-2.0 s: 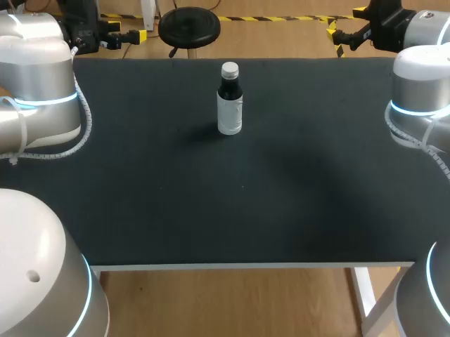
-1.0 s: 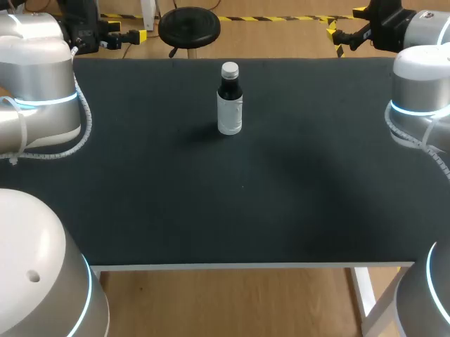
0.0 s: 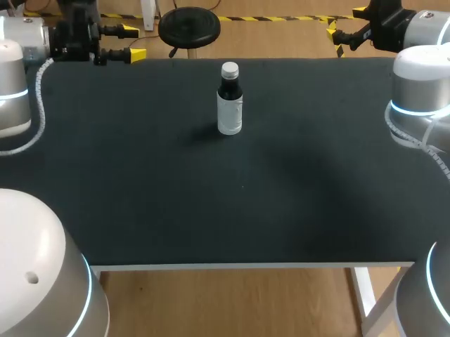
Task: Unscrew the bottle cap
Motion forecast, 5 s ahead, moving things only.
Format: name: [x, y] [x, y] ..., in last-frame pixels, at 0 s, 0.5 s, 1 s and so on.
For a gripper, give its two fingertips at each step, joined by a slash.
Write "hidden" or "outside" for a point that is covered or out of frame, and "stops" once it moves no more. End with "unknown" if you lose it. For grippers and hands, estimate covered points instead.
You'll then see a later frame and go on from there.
robot's left gripper: [140, 32]/[146, 50] [145, 33]/[148, 52] [172, 49]/[170, 70] [198, 62]/[195, 83] [211, 65]/[208, 86] [223, 66]/[218, 86] [232, 69]/[227, 89] [240, 71]/[234, 90] [243, 71]/[235, 91] [241, 75]/[237, 84] [240, 73]/[236, 82]

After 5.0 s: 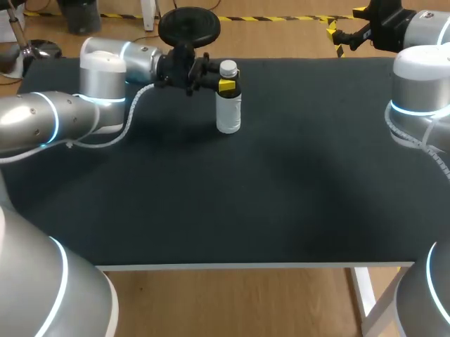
robot's right gripper: [327, 30]/[350, 12] [327, 30]/[350, 12] [327, 30]/[350, 12] [327, 30]/[350, 12] [327, 30]/[350, 12] [311, 35]/[326, 16] [305, 47]/[311, 27] [283, 63]/[287, 42] [281, 65]/[284, 44] [271, 65]/[274, 43] [249, 69]/[253, 47]

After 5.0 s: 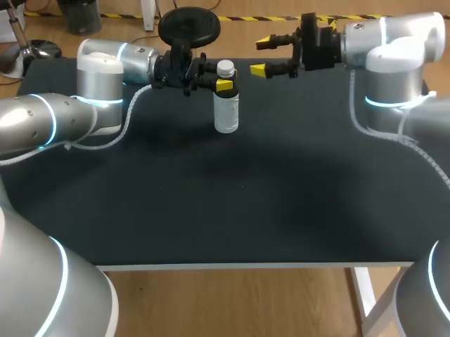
robot's right gripper: [249, 69]/[253, 47] [233, 73]/[238, 52] [224, 75]/[229, 54] [220, 76]/[227, 54] [215, 77]/[225, 55] [213, 74]/[228, 55] [212, 73]/[231, 55] [210, 70]/[229, 54] [214, 66]/[223, 58] [213, 67]/[220, 59] [218, 71]/[222, 62]

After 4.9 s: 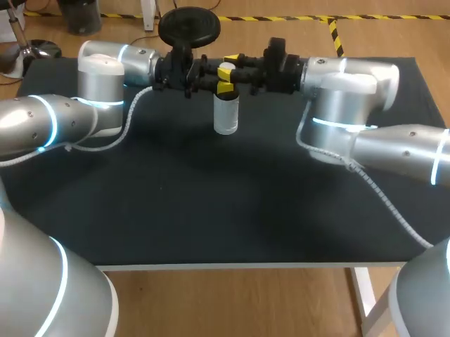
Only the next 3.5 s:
white bottle cap: [227, 69] [228, 70] [226, 70] [224, 71] [230, 65] [253, 65] [285, 89] [311, 107]
robot's right gripper: [217, 70]/[221, 61] [220, 73]/[220, 63] [219, 74]/[216, 64] [219, 77]/[212, 68] [224, 71]/[215, 63] [256, 61]/[247, 52] [297, 80]/[288, 72] [309, 117]/[301, 109]

